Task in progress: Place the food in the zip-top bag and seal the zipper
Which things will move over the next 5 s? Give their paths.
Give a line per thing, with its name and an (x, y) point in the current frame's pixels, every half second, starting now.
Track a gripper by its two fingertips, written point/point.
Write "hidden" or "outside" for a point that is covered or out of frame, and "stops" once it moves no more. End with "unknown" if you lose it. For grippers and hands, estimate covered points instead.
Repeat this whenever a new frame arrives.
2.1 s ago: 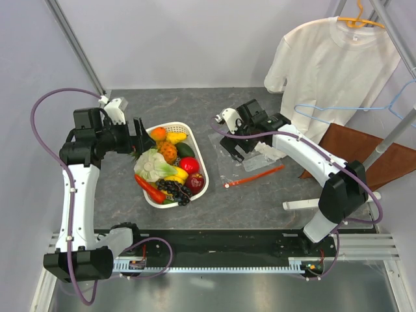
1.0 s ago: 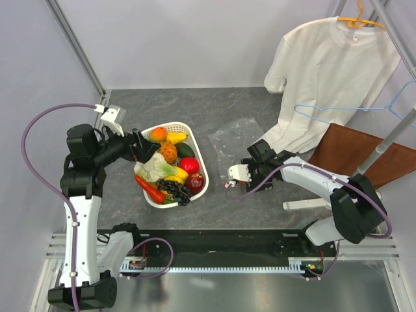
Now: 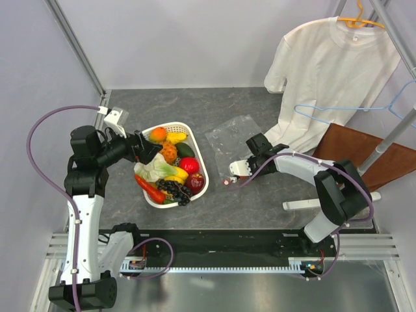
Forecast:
clear zip-top bag with orange zipper: (242, 150) (233, 128) (223, 127) (224, 133) (226, 138) (227, 143) (225, 146) (224, 145) (223, 142) (229, 152) (236, 159)
robot's left gripper: (143, 138)/(161, 145) (148, 136)/(163, 137) (187, 137)/(201, 138) (207, 126)/(220, 127) (206, 126)/(214, 126) (214, 131)/(214, 131) (216, 133)/(216, 133) (217, 133)/(217, 133) (212, 134)/(212, 134) (200, 141)/(200, 141) (192, 149)/(207, 152)
robot's right gripper: (261, 168)/(261, 168) (244, 137)/(244, 137) (228, 137)/(228, 137) (220, 139)/(220, 139) (220, 141)/(220, 141) (223, 140)/(232, 135) (214, 134)/(227, 129) (216, 135)/(223, 133) (226, 134)/(226, 134) (246, 133)/(246, 133) (247, 142)/(247, 142)

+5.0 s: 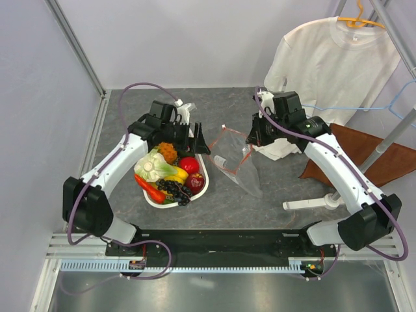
clear zip-top bag with orange zipper: (235, 159) (239, 160) (240, 161) (240, 161) (239, 161) (239, 160) (240, 159) (241, 159) (241, 158) (239, 155) (232, 147)
white cauliflower with green leaves: (153, 166) (153, 166) (153, 166) (153, 166) (154, 166) (155, 164) (157, 159) (158, 158) (170, 144) (199, 128) (221, 130)
robot's left gripper: (195, 150)/(209, 152) (168, 151)/(180, 168) (152, 156)/(159, 177) (145, 157)/(150, 181) (147, 160)/(152, 183) (150, 158)/(155, 180) (153, 154)/(157, 173) (153, 152)/(156, 168) (159, 136)/(166, 152) (191, 125)/(199, 135) (212, 127)/(217, 130)
robot's right gripper: (247, 141)/(247, 141) (246, 146)/(246, 146) (245, 147)/(245, 147) (245, 147)/(245, 147) (244, 148)/(244, 148) (244, 147)/(244, 147) (244, 146)/(244, 146) (244, 145)/(244, 145) (244, 144)/(244, 144) (238, 141)/(238, 141) (229, 133)/(229, 133)

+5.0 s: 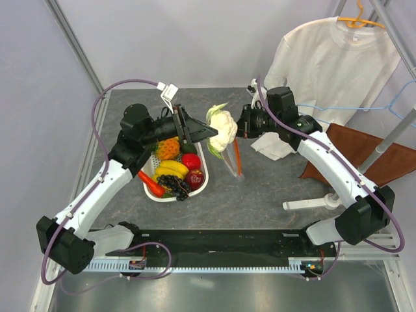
clear zip-top bag with orange zipper: (232, 147) (221, 148) (220, 147) (224, 146) (230, 148) (232, 151) (223, 144) (218, 152) (215, 154) (214, 154) (222, 160)
white cauliflower with green leaves: (221, 129) (213, 141) (208, 141) (208, 142) (208, 148) (211, 155) (220, 160) (213, 164) (218, 163) (219, 163) (224, 177)
robot's left gripper: (213, 127)/(217, 130) (205, 143)/(212, 139) (198, 143)/(209, 139) (198, 142)/(212, 145) (199, 145)/(212, 153) (201, 147)/(213, 156) (189, 143)/(204, 158) (178, 159)/(188, 163) (183, 154)/(193, 156) (191, 162)/(198, 163) (210, 160)/(210, 160)
robot's right gripper: (229, 133)/(229, 133) (227, 133)/(227, 133) (225, 134)/(225, 134) (218, 134)/(218, 134) (215, 134)/(215, 134) (213, 135)/(213, 135) (214, 140)/(214, 140) (214, 136)/(214, 136) (214, 132)/(214, 132) (215, 130)/(215, 130) (238, 135)/(238, 135)

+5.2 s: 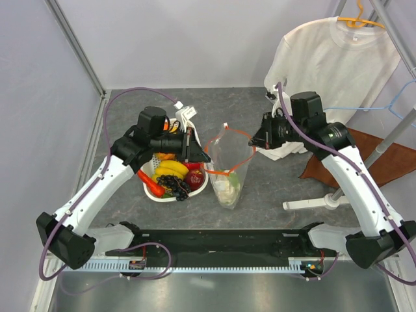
clear zip-top bag with orange zipper: (228, 164) (231, 161) (232, 159) (232, 159) (232, 159) (231, 159) (230, 159) (228, 157) (228, 156) stops
white cauliflower with green leaves: (227, 188) (226, 176) (228, 177) (228, 177) (228, 177) (227, 177) (227, 177) (226, 176) (227, 175) stops
dark red apple: (194, 179) (194, 179) (194, 179) (195, 179) (196, 174) (203, 157) (229, 146) (227, 139) (227, 151) stops
robot's left gripper: (210, 159)/(210, 159) (195, 152)/(205, 155) (185, 158)/(193, 174) (194, 168)/(201, 186) (193, 169)/(200, 184) (200, 145)/(207, 161) (227, 134)/(232, 152) (224, 129)/(232, 144) (219, 123)/(232, 143) (167, 115)/(187, 129) (165, 153)/(174, 172)
robot's right gripper: (250, 142)/(250, 142) (250, 150)/(250, 150) (250, 149)/(250, 149) (248, 149)/(248, 149) (248, 148)/(248, 148) (246, 148)/(246, 148) (244, 147)/(244, 147) (243, 144)/(243, 144) (244, 140)/(244, 140) (242, 135)/(242, 135) (242, 135)/(242, 135)

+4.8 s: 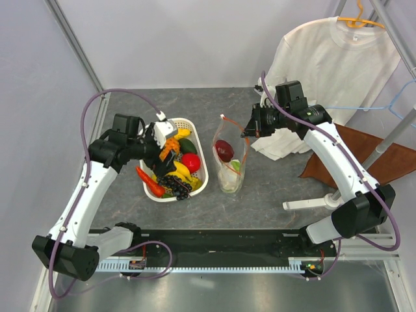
orange-green mango: hidden hidden (161, 131) (161, 131) (161, 131) (160, 131) (158, 129) (170, 108) (220, 118) (231, 149) (224, 169)
robot's left gripper: (164, 150)/(176, 167) (160, 137)/(170, 153) (149, 117)/(165, 126) (153, 121)/(171, 128) (154, 125)/(169, 131) (156, 127)/(172, 133) (156, 123)/(168, 128) (159, 100)/(173, 104) (214, 109)/(224, 116) (225, 138)/(234, 143) (219, 150)/(234, 157)

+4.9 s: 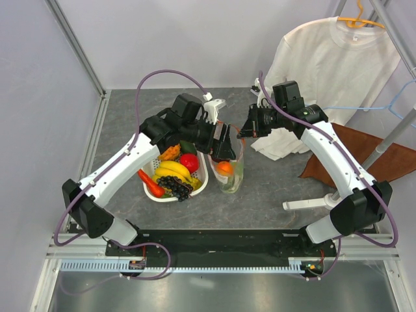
orange-green mango: (225, 170) (220, 168) (221, 168) (222, 168) (222, 168) (222, 167) (222, 167) (221, 167) (219, 166) (217, 162) (216, 160)
bunch of dark grapes: (176, 187) (176, 187) (176, 187) (176, 187) (176, 187) (178, 182) (200, 152) (217, 135) (223, 145) (225, 152) (227, 151)
robot's left gripper: (220, 150)/(235, 157) (177, 117)/(188, 132) (187, 178)/(180, 200) (191, 182)/(181, 202) (189, 185)/(180, 203) (188, 184)/(188, 184) (197, 151)/(197, 151) (218, 124)/(218, 124) (221, 125)/(224, 138) (189, 110)/(200, 126) (185, 139)/(194, 152)

